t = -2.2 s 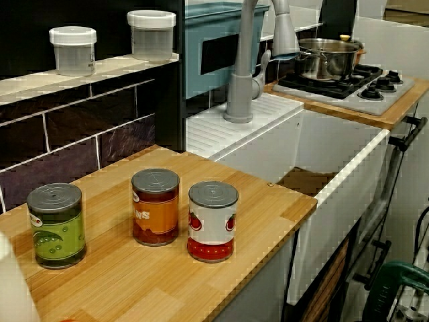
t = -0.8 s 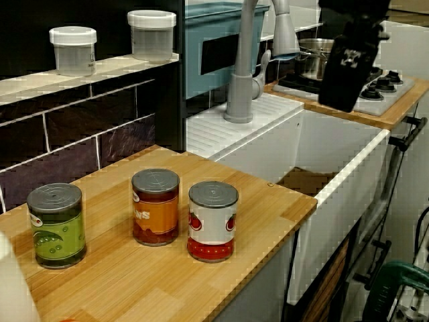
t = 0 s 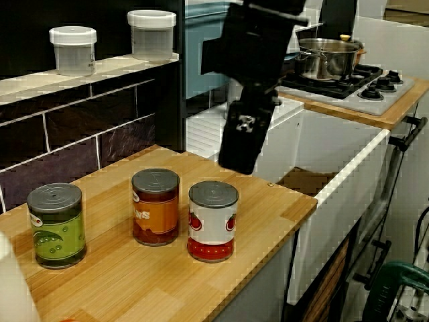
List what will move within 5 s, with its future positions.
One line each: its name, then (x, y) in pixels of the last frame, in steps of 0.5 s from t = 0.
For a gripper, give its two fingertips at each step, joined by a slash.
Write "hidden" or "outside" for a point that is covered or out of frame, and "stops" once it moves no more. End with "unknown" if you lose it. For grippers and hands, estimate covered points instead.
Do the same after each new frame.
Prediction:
white and red tomato can: (212, 221) (212, 221) (212, 221) (212, 221) (212, 221) (215, 216) (220, 208) stops
black robot gripper: (235, 170)/(245, 149) (208, 194)/(233, 174) (181, 217)/(220, 199) (181, 231)/(219, 210) (181, 245)/(218, 220) (202, 232)/(235, 202) (237, 199)/(263, 166) (220, 200)/(251, 171) (198, 201)/(229, 186) (198, 199)/(226, 196) (192, 199)/(222, 197)

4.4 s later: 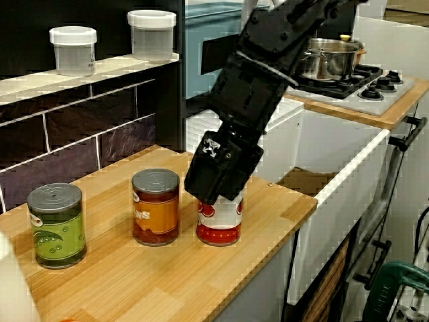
black robot gripper: (199, 199)/(227, 196) (193, 199)/(223, 197) (188, 199)/(219, 197) (182, 199)/(215, 198) (177, 202)/(210, 189) (172, 205)/(204, 177) (168, 208)/(198, 165) (176, 215)/(206, 178) (181, 220)/(211, 188) (181, 219)/(212, 196) (181, 223)/(211, 199)

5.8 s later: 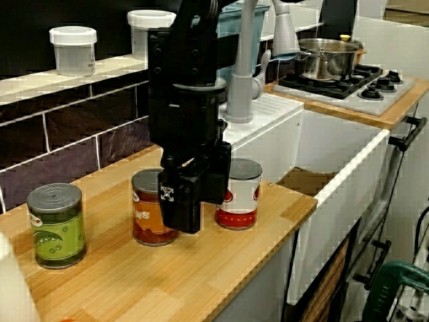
white and red tomato can: (238, 194) (248, 184) (259, 175) (267, 167) hidden hidden hidden hidden hidden hidden hidden
black robot gripper: (181, 229)/(210, 202) (202, 216)/(228, 190) (222, 203)/(246, 178) (240, 191)/(261, 168) (244, 187)/(265, 164) (241, 184)/(262, 161) (232, 181)/(255, 158) (205, 174)/(230, 150) (185, 178)/(208, 152) (167, 184)/(188, 156) (149, 190)/(168, 161)

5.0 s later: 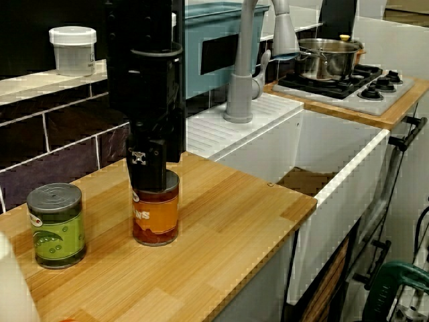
black robot gripper: (149, 190)/(168, 161) (149, 191)/(167, 161) (146, 189)/(163, 159) (142, 185)/(157, 157) (139, 184)/(151, 156) (135, 187)/(143, 158) (132, 188)/(137, 159) (131, 191)/(133, 160) (131, 195)/(127, 162) (131, 202)/(121, 167) (131, 209)/(116, 172)

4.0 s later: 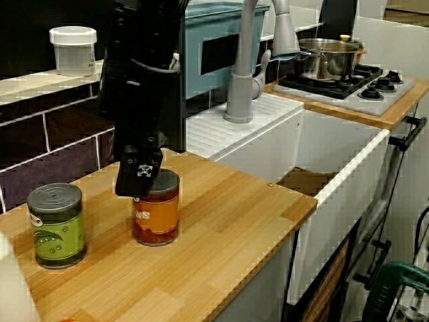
orange bean can: (156, 207) (156, 207) (156, 207) (156, 207) (156, 207) (156, 207) (158, 207) (165, 206) (189, 202) (217, 197) (245, 192)
black robot gripper: (131, 195)/(127, 162) (131, 202)/(121, 167) (131, 209)/(116, 172) (133, 214)/(114, 176) (136, 217)/(114, 180) (140, 220)/(115, 185) (145, 222)/(118, 188) (156, 222)/(126, 189) (182, 216)/(152, 184) (213, 208)/(183, 177) (244, 201)/(214, 170)

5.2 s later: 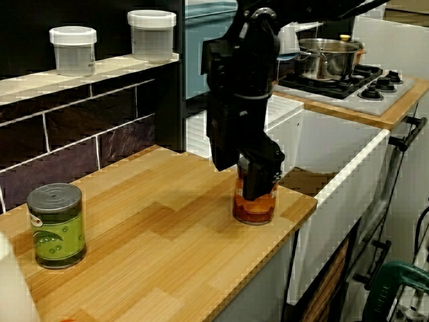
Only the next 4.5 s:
orange bean can: (256, 190) (259, 188) (262, 187) (266, 184) (272, 173) hidden hidden hidden hidden hidden
black robot gripper: (256, 198)/(226, 168) (259, 197)/(228, 168) (262, 197)/(231, 169) (266, 195)/(234, 168) (273, 189)/(244, 163) (280, 185)/(251, 161) (286, 184)/(258, 160) (290, 182)/(263, 157) (278, 176)/(255, 149) (257, 172)/(238, 143)

